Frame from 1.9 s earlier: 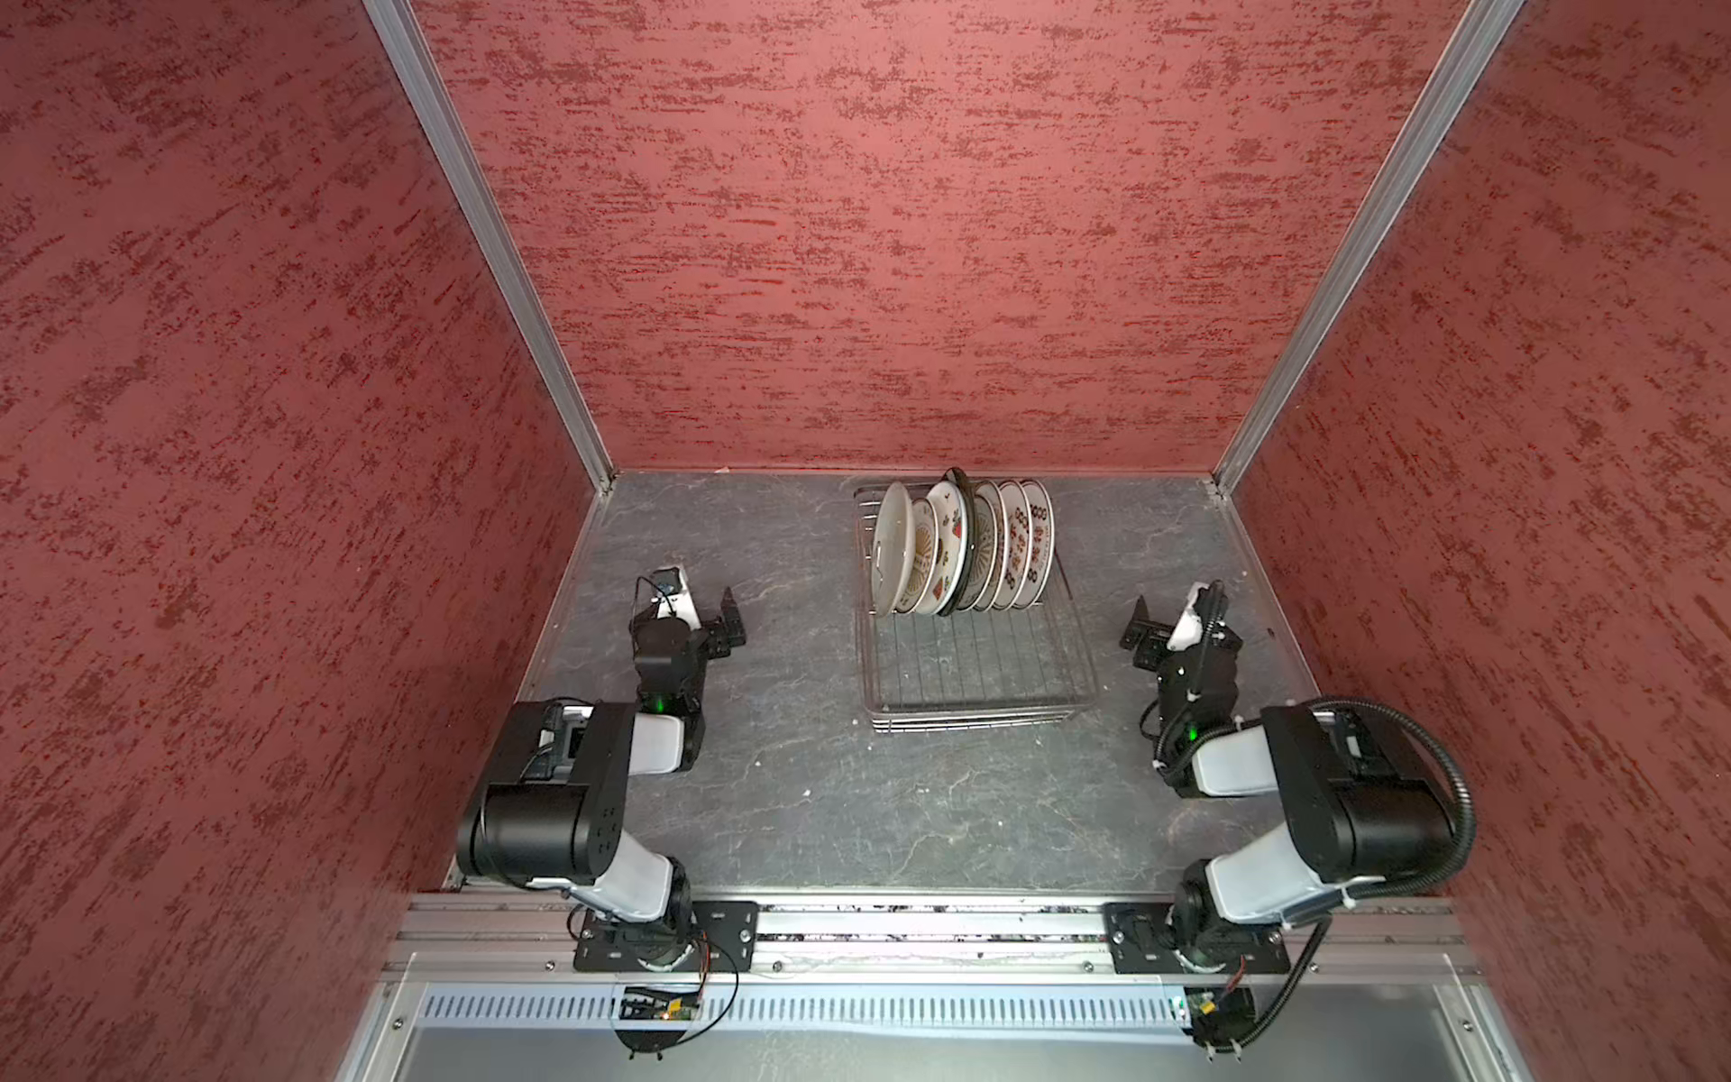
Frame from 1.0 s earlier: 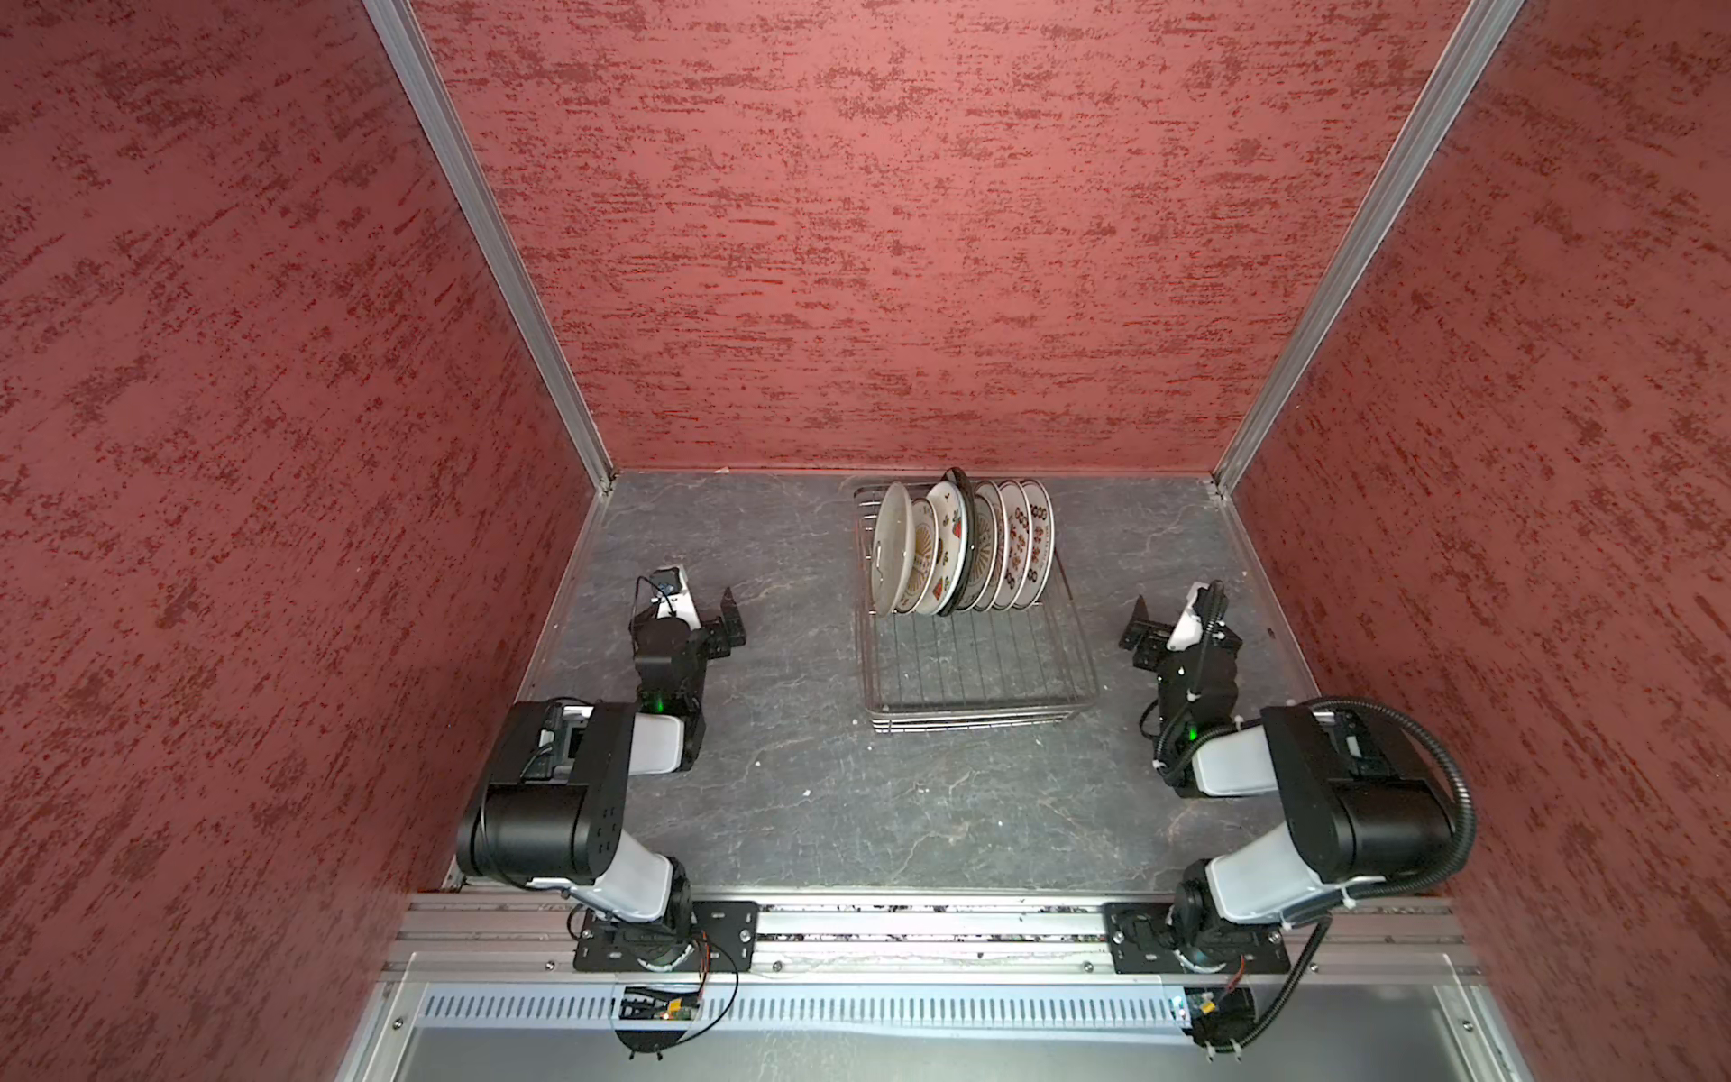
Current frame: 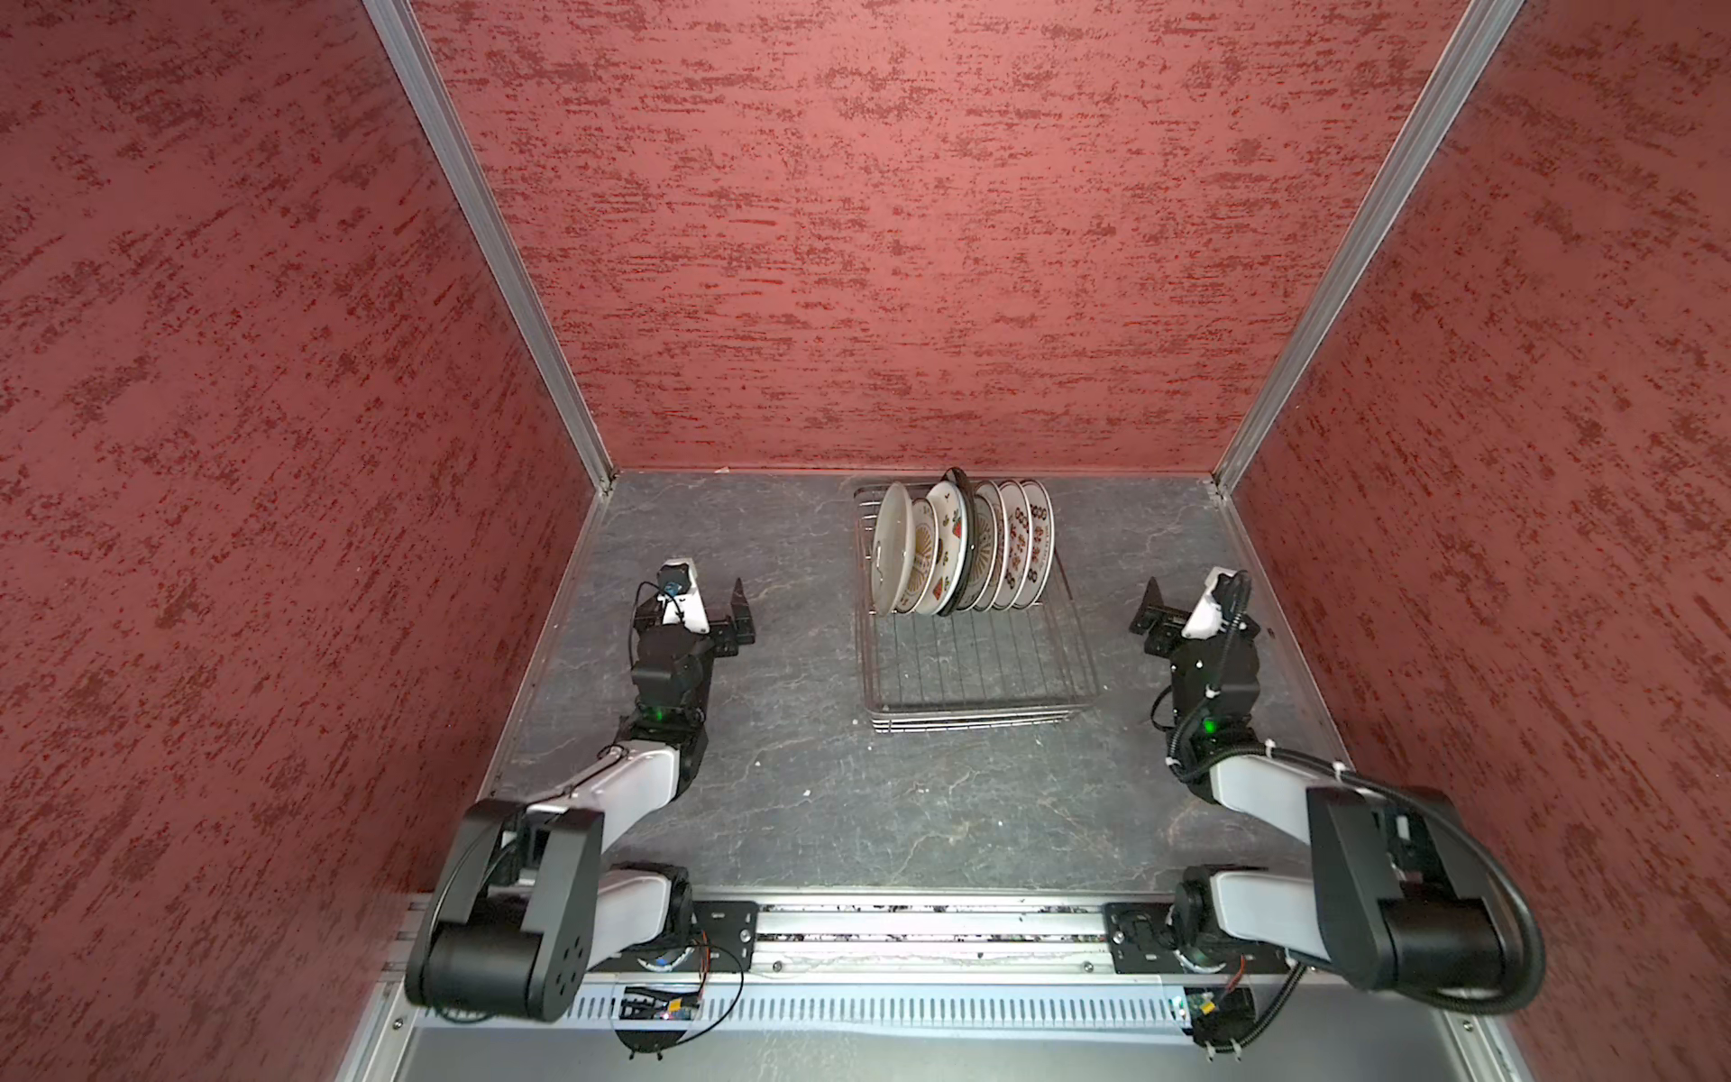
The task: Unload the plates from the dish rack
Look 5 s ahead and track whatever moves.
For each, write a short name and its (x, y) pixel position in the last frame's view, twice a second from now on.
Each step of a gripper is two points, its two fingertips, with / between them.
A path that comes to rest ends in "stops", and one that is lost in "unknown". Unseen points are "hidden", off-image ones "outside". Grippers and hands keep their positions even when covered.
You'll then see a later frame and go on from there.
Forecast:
cream plate with dark striped rim: (963, 541) (963, 541) (963, 541) (963, 541) (963, 541) (963, 541) (963, 541) (963, 541) (968, 530) (993, 514) (1027, 528)
robot's left gripper: (668, 587)/(737, 582) (721, 566)/(767, 558) (835, 542)/(871, 544) (851, 546)/(899, 542) (845, 552)/(894, 546) (840, 558)/(891, 551) (835, 563)/(886, 554) (829, 569)/(880, 558) (830, 570)/(881, 558) (828, 561)/(879, 551) (837, 567)/(883, 574)
robot's right gripper: (1154, 580)/(1222, 597) (1162, 571)/(1212, 586) (1067, 522)/(1107, 530) (976, 488)/(1006, 489) (972, 507)/(982, 507) (972, 509)/(983, 509) (975, 506)/(981, 506) (971, 506)/(975, 505) (985, 487)/(989, 486) (1027, 480)/(1031, 479) (1087, 506)/(1092, 506)

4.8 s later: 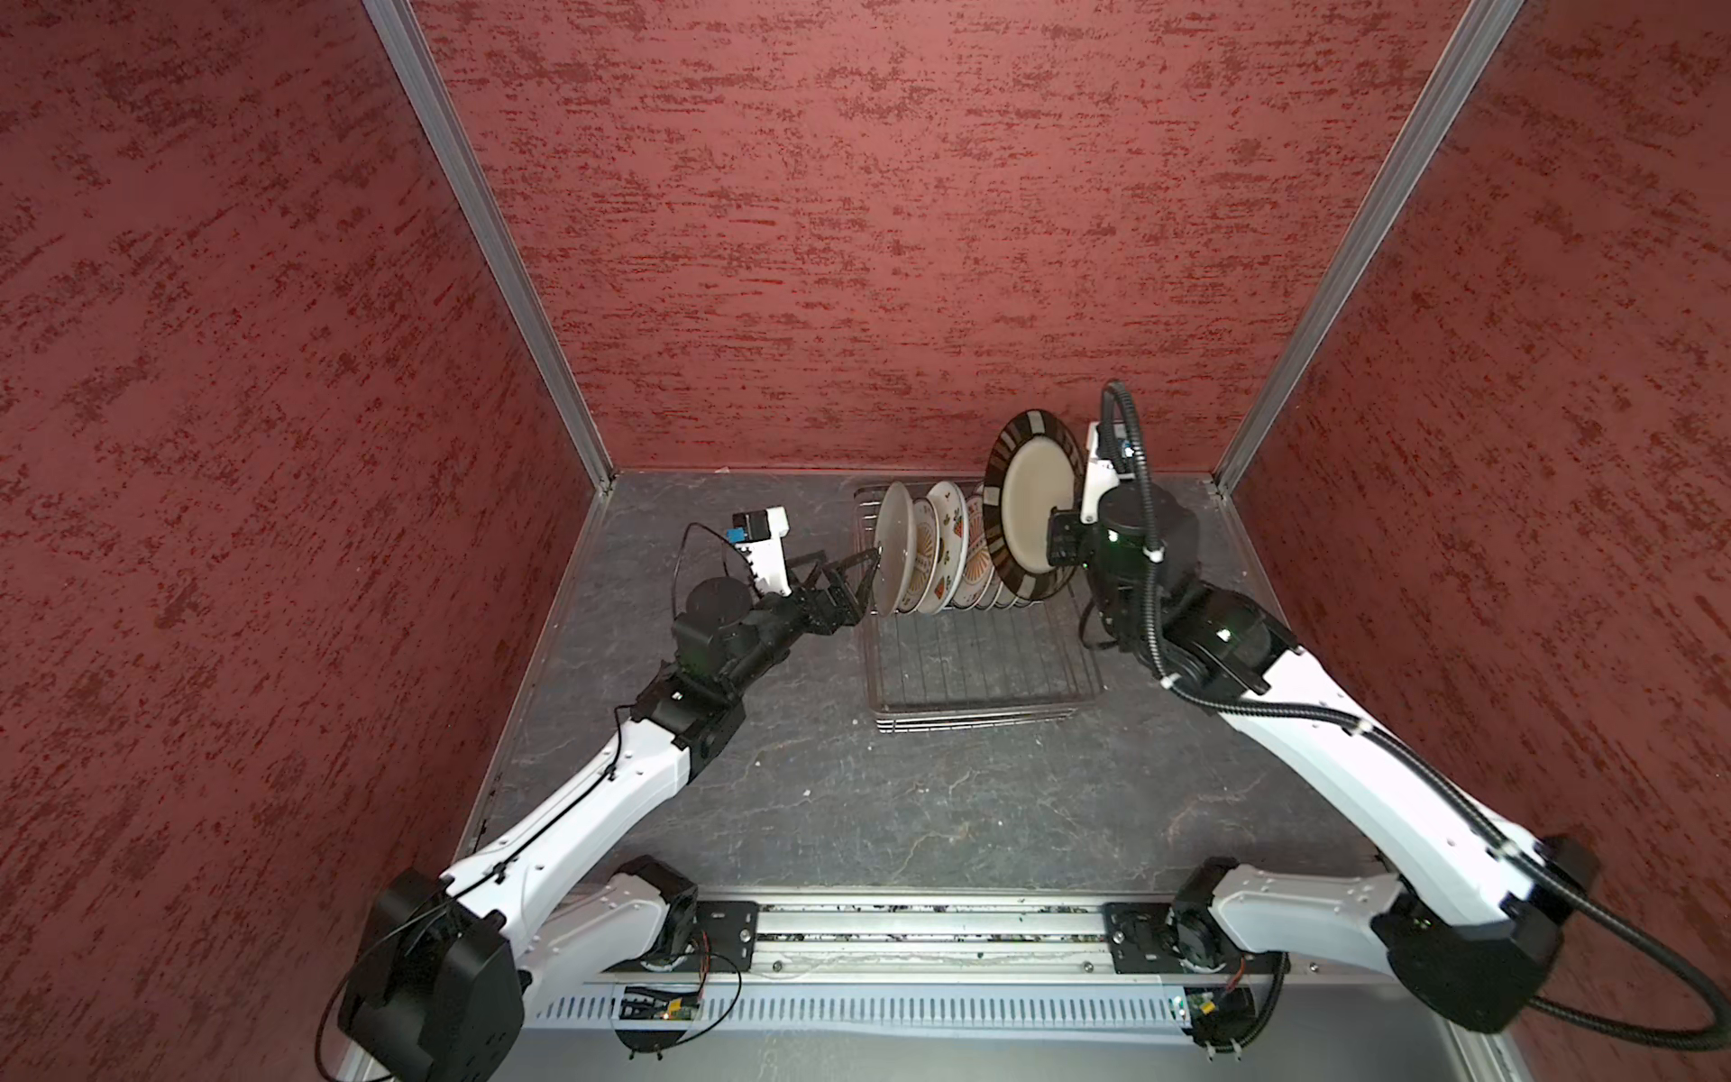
cream plate with dark striped rim: (1033, 503) (1015, 578) (979, 608) (950, 619) (941, 616) (937, 617) (896, 619) (841, 619) (786, 618) (730, 617) (721, 612)
robot's left gripper: (827, 554)/(877, 554) (871, 608)/(912, 625) (872, 641)/(907, 644) (864, 642)/(891, 640) (875, 635)/(880, 634) (872, 632)/(876, 631) (837, 636)/(839, 635) (758, 619)/(759, 616) (689, 634)/(689, 631) (684, 655)/(685, 651) (682, 665)/(683, 661)
robot's right gripper: (1076, 481)/(1080, 481) (1087, 564)/(1091, 564) (1036, 570)/(1038, 570) (1023, 586)/(1024, 585) (1010, 582)/(1011, 582) (998, 583)/(1012, 583) (990, 585)/(1017, 583) (955, 599)/(991, 586) (868, 625)/(914, 595) (806, 645)/(853, 611) (789, 648)/(837, 615)

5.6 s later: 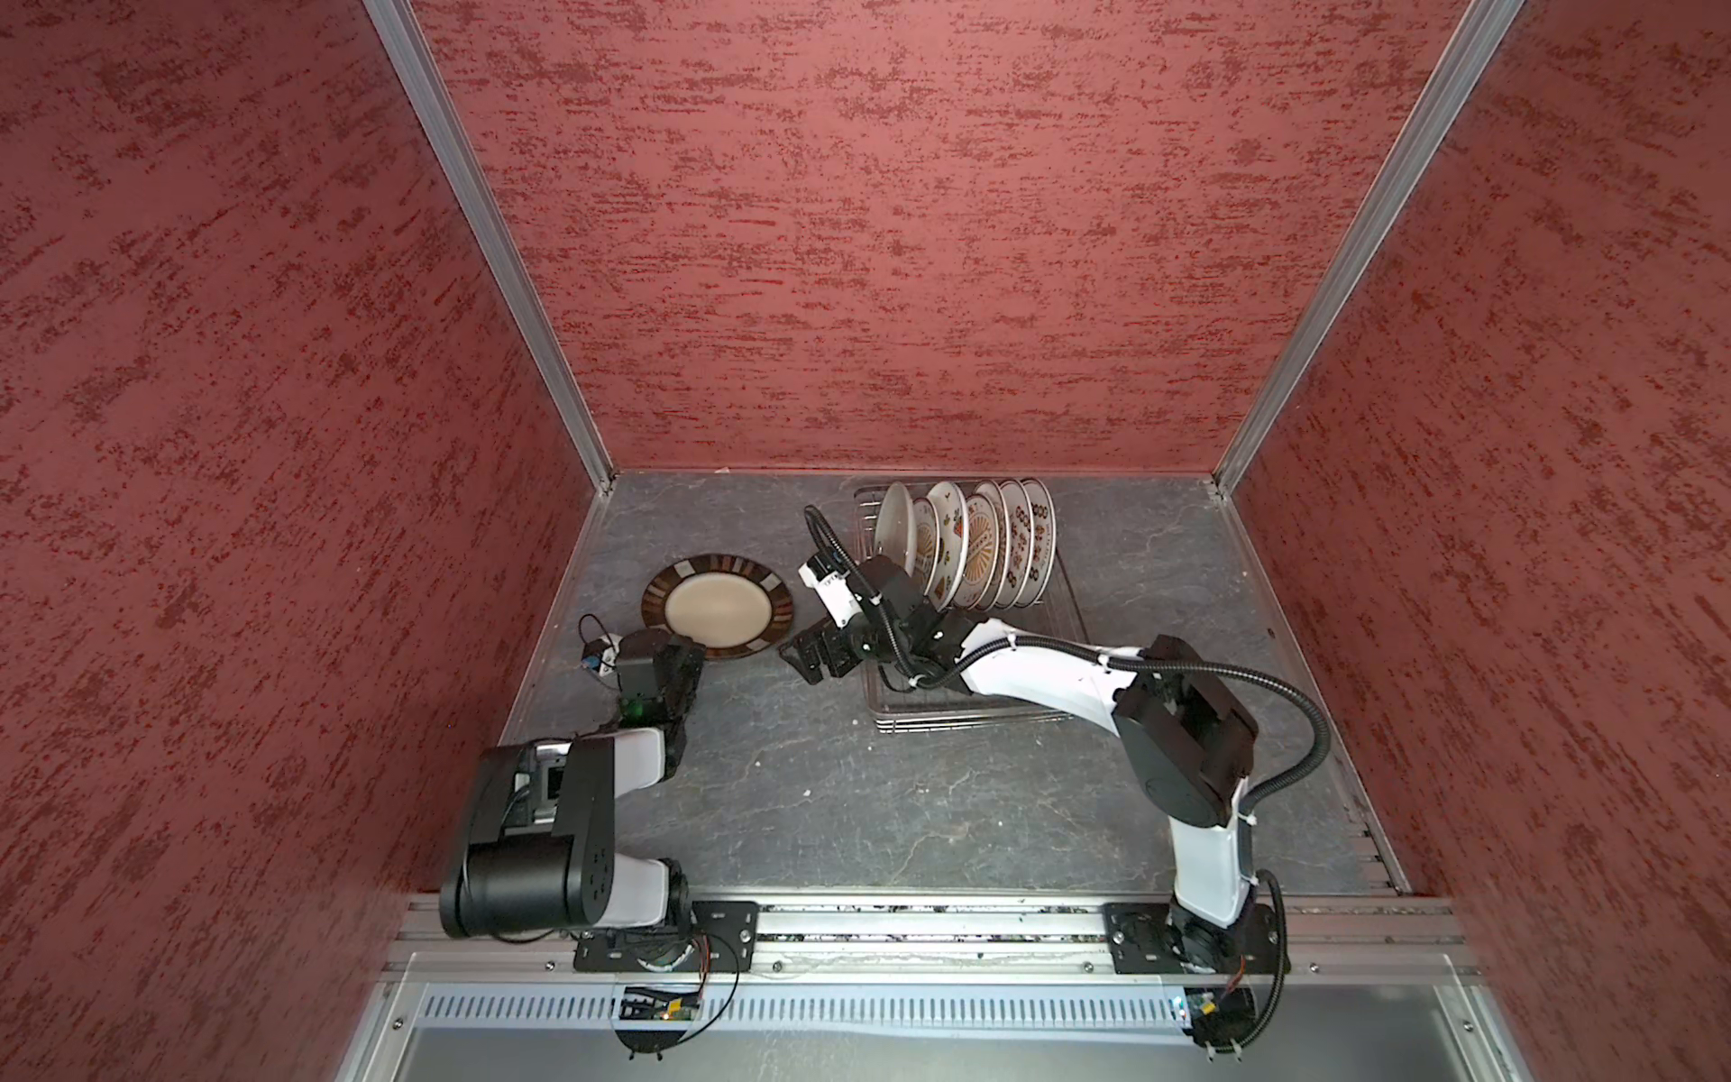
robot's left gripper: (686, 641)/(687, 638) (693, 628)/(695, 619) (694, 635)/(701, 610) (678, 640)/(693, 590) (660, 638)/(676, 584) (749, 606)/(780, 579) (813, 607)/(854, 603) (809, 613)/(851, 609) stops
robot's right gripper: (779, 650)/(826, 618) (772, 646)/(819, 613) (769, 644)/(815, 611) (771, 645)/(817, 611) (779, 607)/(829, 569) (918, 598)/(978, 563) (909, 548)/(968, 534) (892, 519)/(927, 514) (904, 517)/(914, 516) stops

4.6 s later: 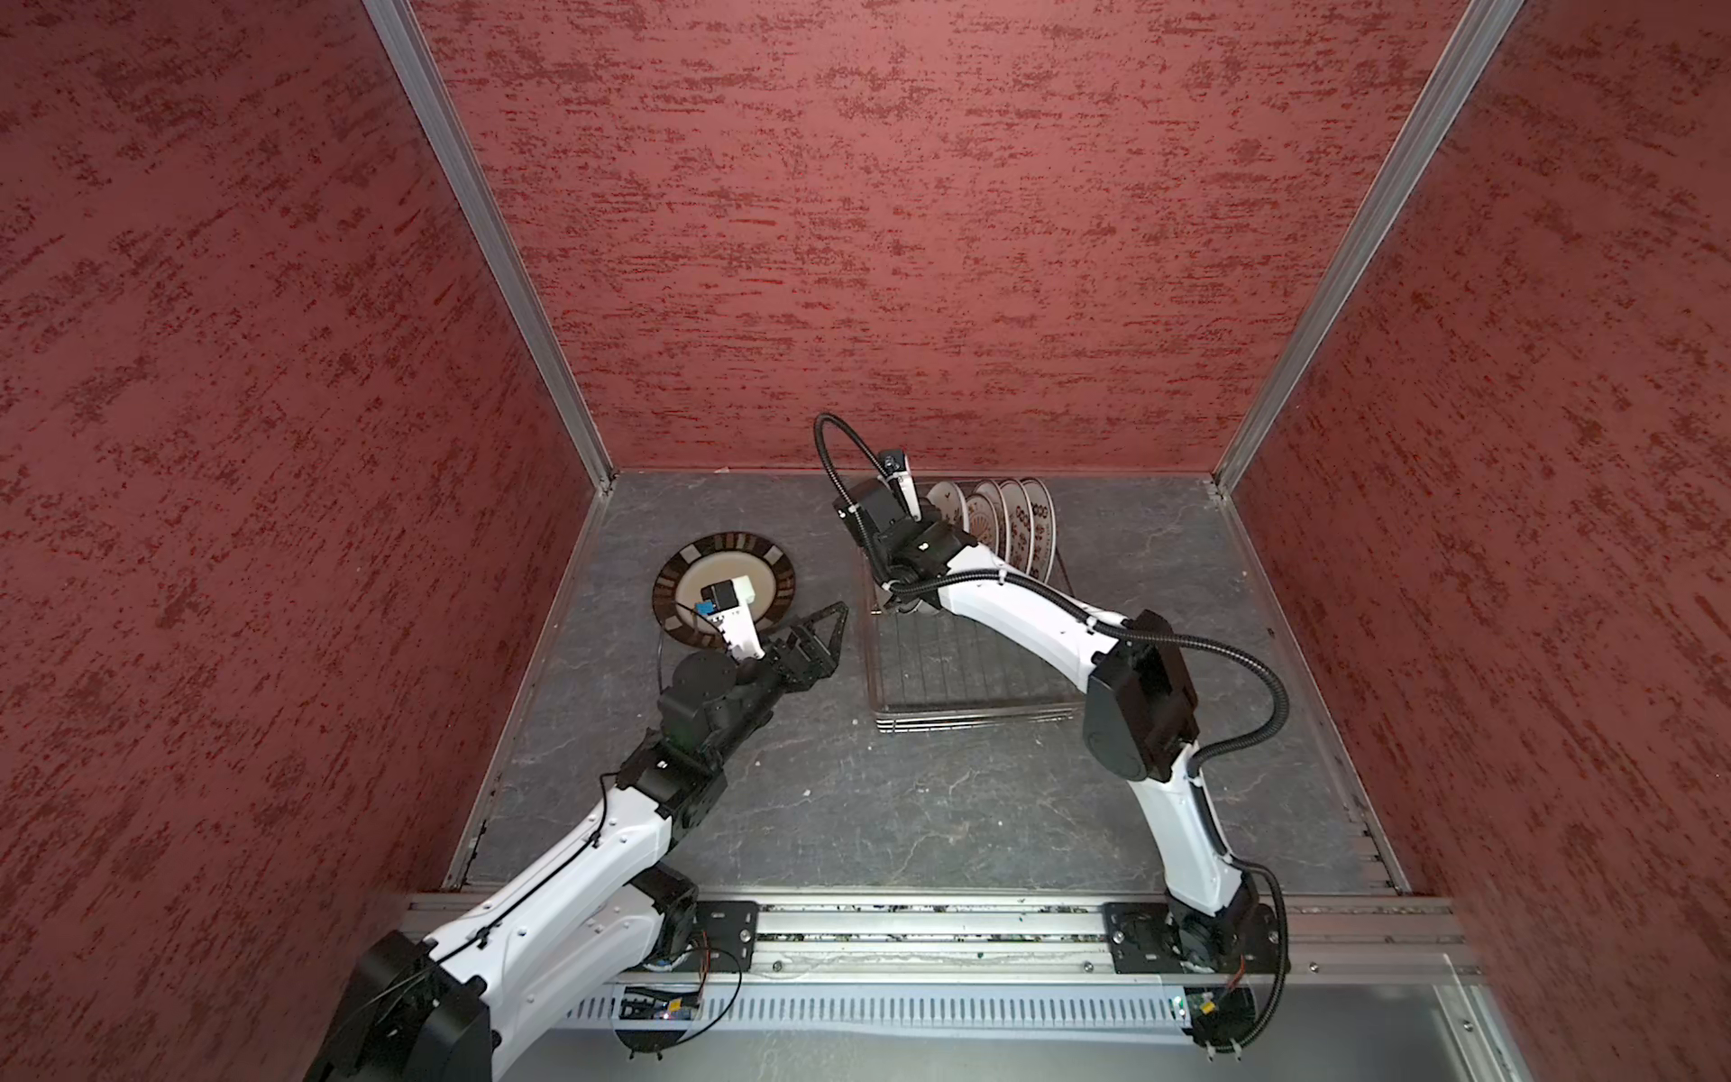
plain white plate: (893, 549) hidden hidden hidden (933, 550) (970, 568) (952, 595) (948, 594) (944, 593) (941, 594) (933, 608)
robot's left gripper: (801, 618)/(844, 607) (795, 619)/(840, 608) (796, 621)/(840, 609) (800, 621)/(843, 611) (803, 615)/(843, 613) (834, 623)/(873, 626) (866, 622)/(899, 622) (876, 617)/(891, 615) (882, 607)/(887, 605) (886, 609)/(890, 607) (878, 622)/(882, 620)
robot's right gripper: (910, 515)/(917, 514) (901, 511)/(907, 510) (899, 507)/(904, 506) (920, 484)/(926, 482) (971, 510)/(978, 508) (1025, 543)/(1030, 543) (1014, 563)/(1016, 564) (1001, 564)/(1004, 565) (994, 560)/(996, 561) (987, 560)/(995, 563) (969, 568)/(988, 572)

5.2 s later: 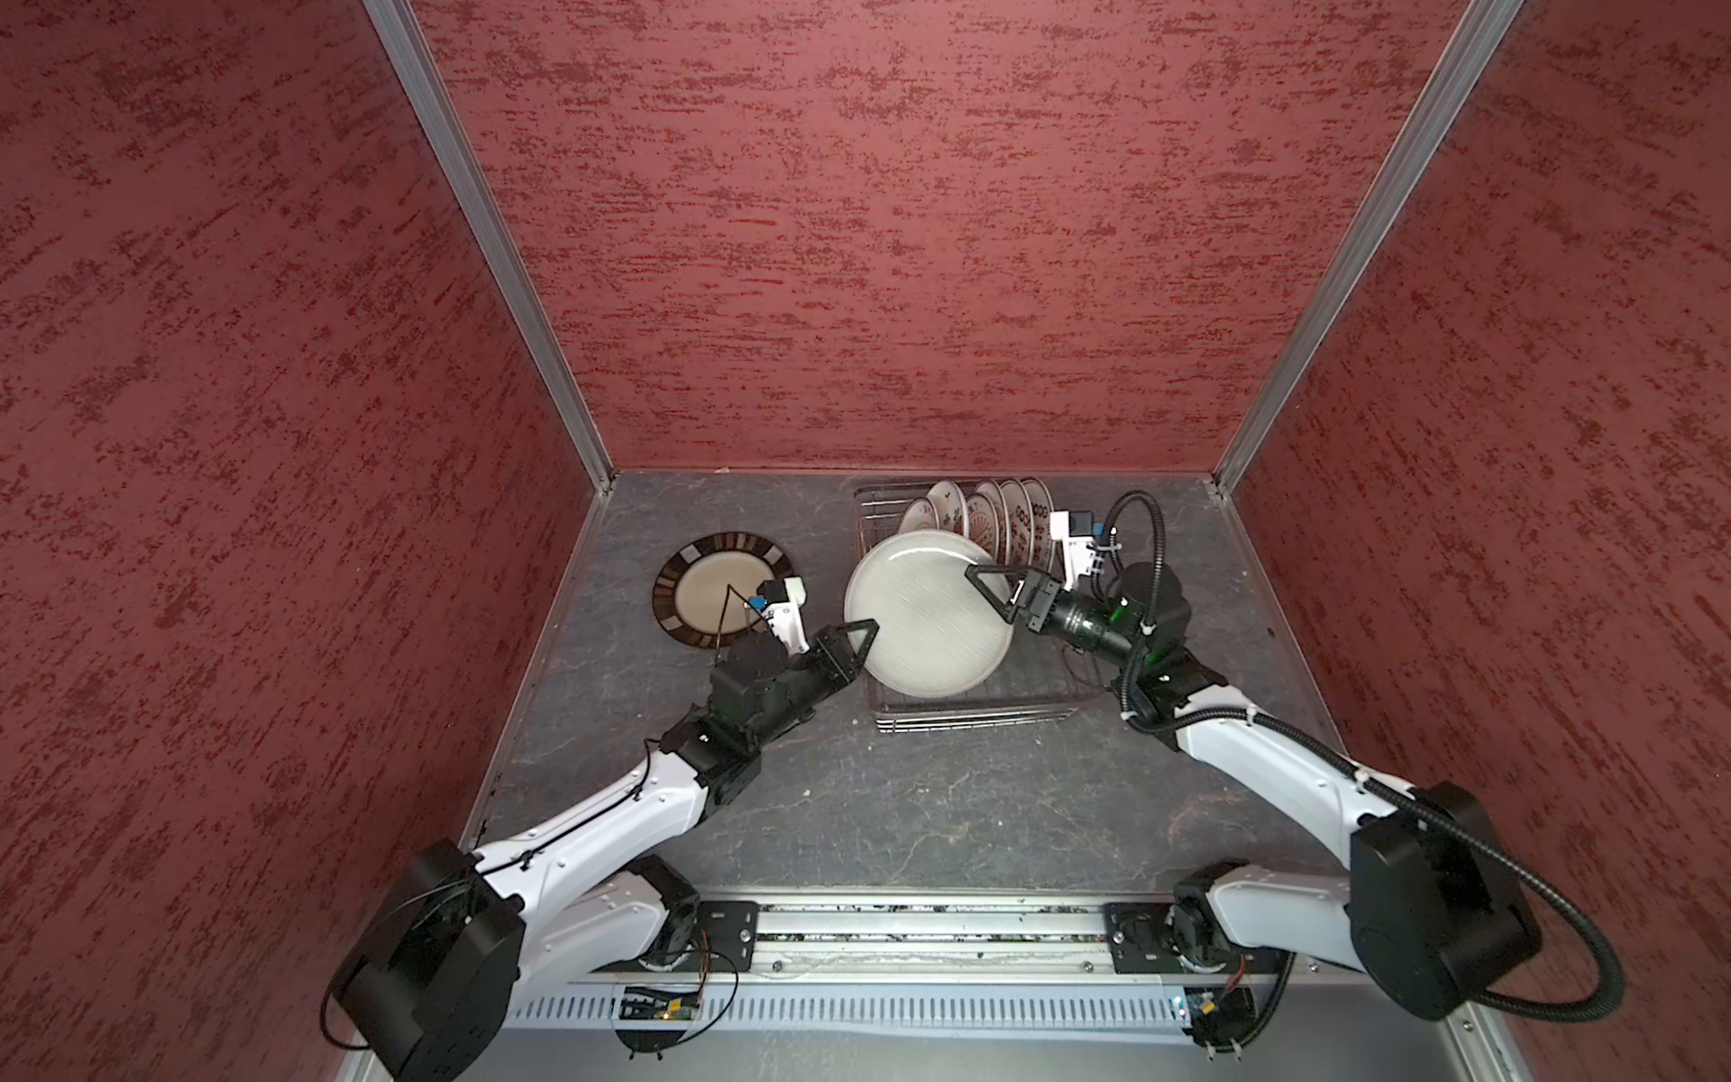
plain white plate: (928, 614) (871, 587) (804, 571) (751, 576) (721, 590) stops
robot's left gripper: (872, 626)/(875, 623) (819, 611)/(822, 608) (757, 605)/(758, 601) (707, 613)/(708, 608) (686, 635)/(687, 629) (679, 634)/(681, 629) (682, 625)/(684, 619) (680, 631)/(682, 625) (682, 626)/(685, 619) (681, 623)/(686, 607) (682, 635)/(692, 605)
robot's right gripper: (968, 570)/(988, 575) (975, 567)/(1001, 569) (900, 570)/(942, 558) (814, 598)/(872, 573) (765, 608)/(823, 580) (750, 618)/(804, 587) stops

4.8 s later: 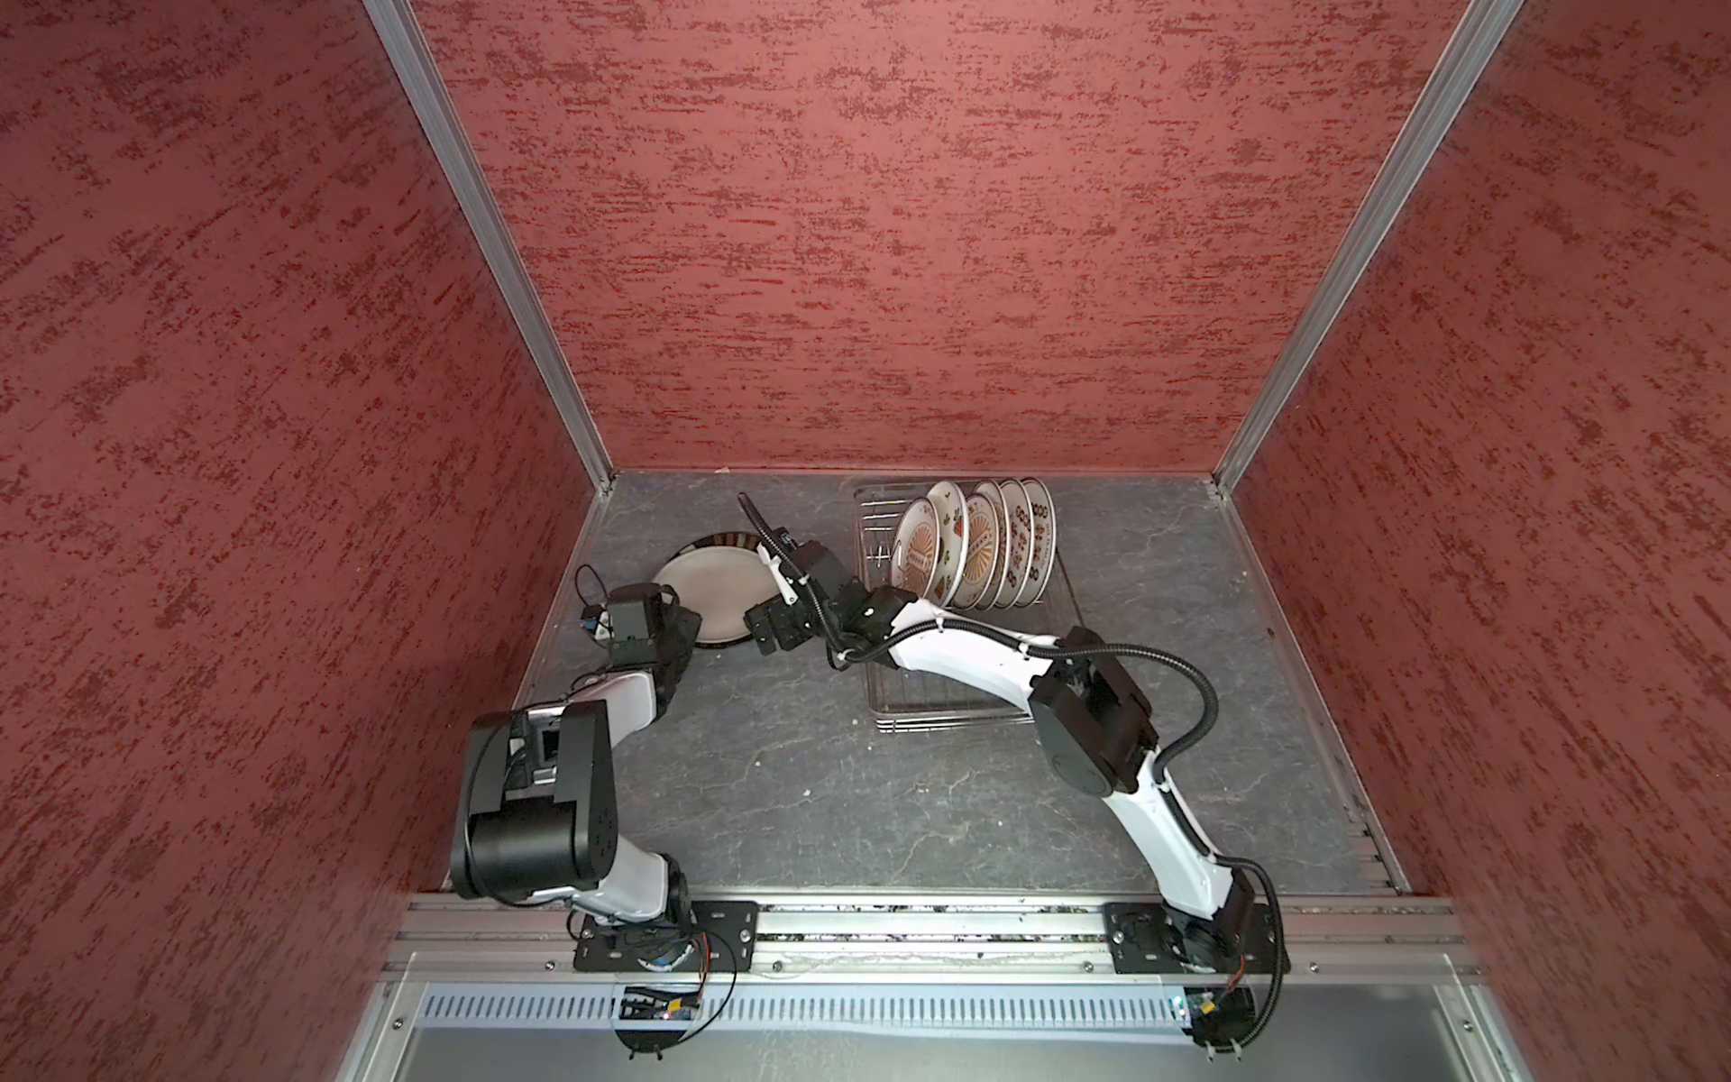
robot's left gripper: (681, 631)/(688, 610) (679, 635)/(690, 603) (674, 633)/(688, 600) (665, 632)/(681, 596) (644, 622)/(672, 565) (698, 605)/(734, 567) (789, 605)/(834, 599) (812, 610)/(860, 615) (862, 611)/(904, 620) (872, 602)/(914, 608) (870, 605)/(917, 604)
robot's right gripper: (750, 616)/(803, 586) (752, 618)/(805, 588) (756, 625)/(808, 595) (756, 623)/(808, 593) (750, 601)/(804, 567) (816, 609)/(877, 577) (923, 552)/(991, 538) (922, 540)/(989, 528) (928, 533)/(988, 524) (943, 518)/(974, 514) (956, 512)/(969, 511)

